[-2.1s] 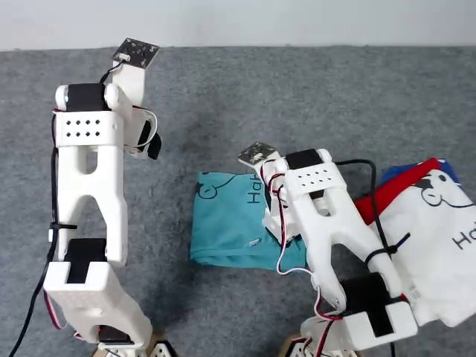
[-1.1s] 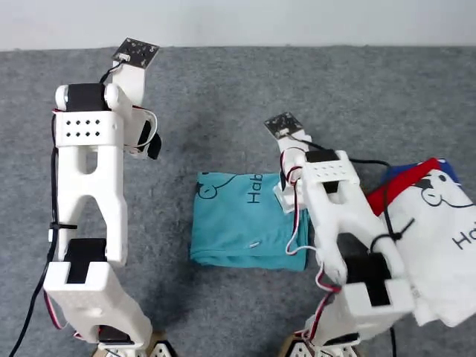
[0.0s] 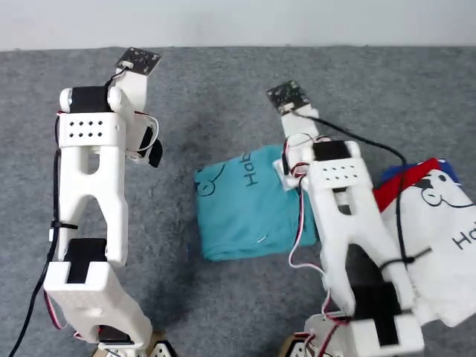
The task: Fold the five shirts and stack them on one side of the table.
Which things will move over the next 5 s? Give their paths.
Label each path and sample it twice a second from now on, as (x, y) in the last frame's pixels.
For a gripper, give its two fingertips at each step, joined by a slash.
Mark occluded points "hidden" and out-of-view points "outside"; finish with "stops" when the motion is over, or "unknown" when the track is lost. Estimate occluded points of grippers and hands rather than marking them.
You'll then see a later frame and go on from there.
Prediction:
teal folded shirt: (257, 202) (333, 193) (370, 196) (395, 205) (419, 213) (427, 219) (429, 224) stops
left gripper: (140, 139)/(155, 142) (140, 139)/(155, 142) (140, 139)/(155, 142) (140, 139)/(155, 142) (140, 139)/(155, 142) (146, 158)/(161, 161) (154, 183)/(169, 187) (159, 201)/(174, 205) (156, 205)/(171, 209) (144, 218)/(161, 221) (132, 230)/(151, 233)
right gripper: (294, 176)/(303, 173) (369, 177)/(378, 177) outside outside outside outside outside (400, 213)/(420, 219) (283, 223)/(306, 215) (289, 239)/(313, 230) (296, 254)/(320, 245)

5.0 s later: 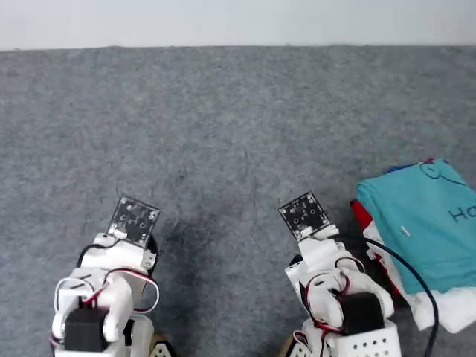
left gripper: (132, 231)/(150, 234) (108, 227)/(128, 228) (87, 227)/(107, 226) (77, 241)/(98, 238) stops
right gripper: (296, 255)/(321, 246) (315, 249)/(342, 244) (332, 244)/(361, 243) (342, 249)/(370, 249) (350, 248)/(376, 252) stops

